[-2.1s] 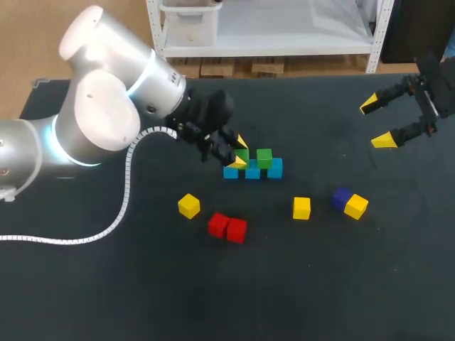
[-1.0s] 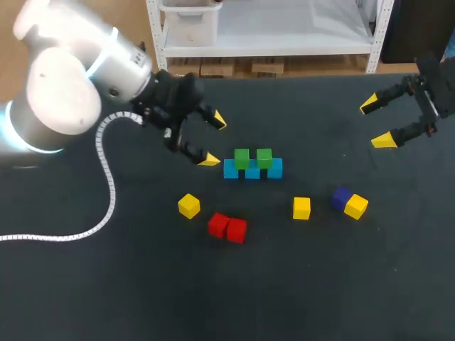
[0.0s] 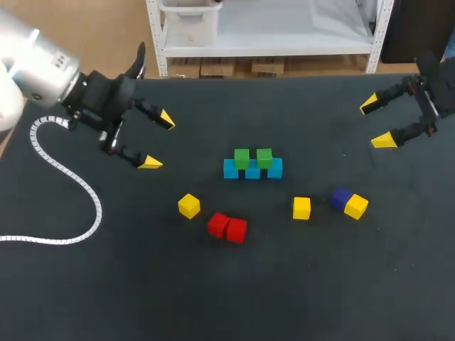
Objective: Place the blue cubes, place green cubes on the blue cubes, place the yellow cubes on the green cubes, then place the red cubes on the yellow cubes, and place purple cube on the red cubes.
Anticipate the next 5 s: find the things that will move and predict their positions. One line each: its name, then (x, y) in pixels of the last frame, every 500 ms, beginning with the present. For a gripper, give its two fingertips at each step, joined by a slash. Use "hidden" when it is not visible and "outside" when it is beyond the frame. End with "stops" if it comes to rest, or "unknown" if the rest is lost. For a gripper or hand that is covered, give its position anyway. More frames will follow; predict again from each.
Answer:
yellow cube: (301, 208) (301, 208) (301, 208) (301, 208) (301, 208) (301, 208) (301, 208) (300, 203) (287, 175) (266, 150) (254, 149)
robot's right gripper: (372, 142)/(362, 112) (365, 149)/(354, 118) (309, 207)/(303, 172) (302, 226)/(301, 191) (302, 225)/(301, 190) (303, 225)/(303, 191) (303, 218)/(302, 198) (302, 210)/(302, 199) (289, 183)/(287, 172) (265, 148)/(264, 137) (256, 154)/(255, 143)

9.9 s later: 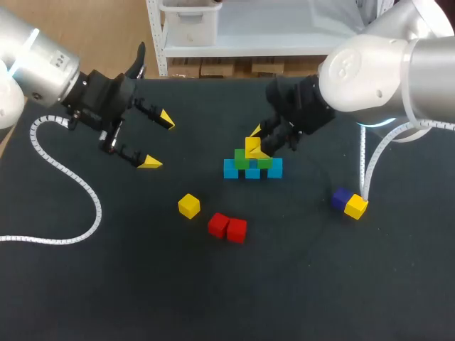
yellow cube: (356, 207) (356, 207) (356, 207) (356, 207) (356, 207) (356, 207) (356, 207) (355, 207) (355, 207) (352, 189) (349, 159)
robot's right gripper: (254, 155)/(253, 141) (260, 158)/(257, 130) (314, 167)/(316, 140) (338, 223)/(349, 192) (342, 234)/(358, 201) (351, 228)/(366, 195) (356, 223)/(372, 191) (353, 221)/(367, 190) (353, 218)/(362, 198) (355, 209)/(359, 198) (366, 165)/(366, 153)

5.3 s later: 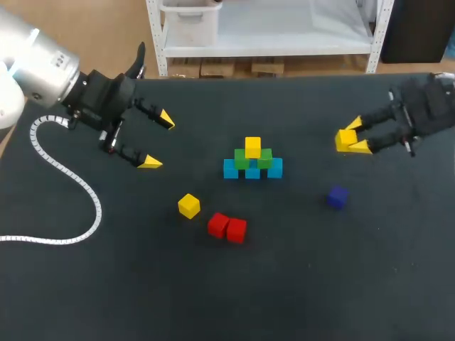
yellow cube: (346, 141) (317, 132) (302, 131) (292, 136) (280, 139) (275, 142) (273, 144) (271, 146) stops
robot's right gripper: (350, 147)/(347, 134) (319, 135)/(315, 123) (306, 137)/(303, 126) (295, 141)/(293, 130) (283, 145)/(281, 134) (278, 148)/(277, 137) (276, 150)/(274, 140) (273, 152)/(272, 141) stops

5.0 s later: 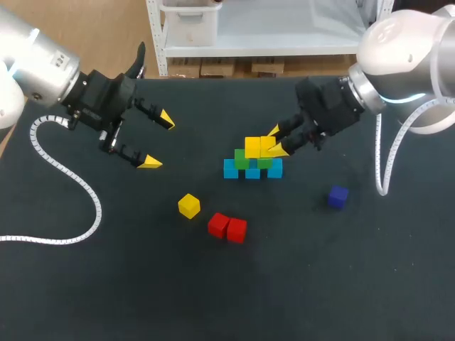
yellow cube: (189, 206) (189, 206) (189, 206) (189, 206) (189, 206) (189, 206) (189, 206) (189, 206) (190, 205) (190, 199) (191, 172)
robot's left gripper: (171, 127)/(160, 163) (171, 127)/(160, 163) (171, 127)/(160, 163) (171, 127)/(160, 163) (178, 132)/(162, 169) (206, 164)/(175, 195) (206, 179)/(176, 207) (202, 190)/(175, 220) (198, 199)/(182, 216) (200, 198)/(191, 207) (195, 157)/(191, 168)
robot's right gripper: (271, 152)/(269, 142) (271, 162)/(268, 135) (306, 156)/(298, 129) (336, 156)/(327, 127) stops

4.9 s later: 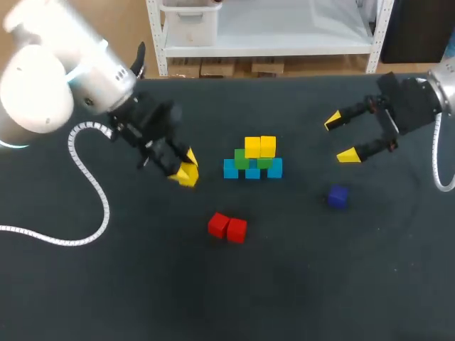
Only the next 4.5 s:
yellow cube: (188, 175) (204, 159) (219, 144) (231, 137) (235, 141) (235, 145) stops
robot's left gripper: (194, 166)/(188, 177) (210, 132)/(210, 143) (226, 127)/(226, 138) (234, 127)/(234, 138) (240, 134)/(240, 144) (238, 137)/(238, 147) stops

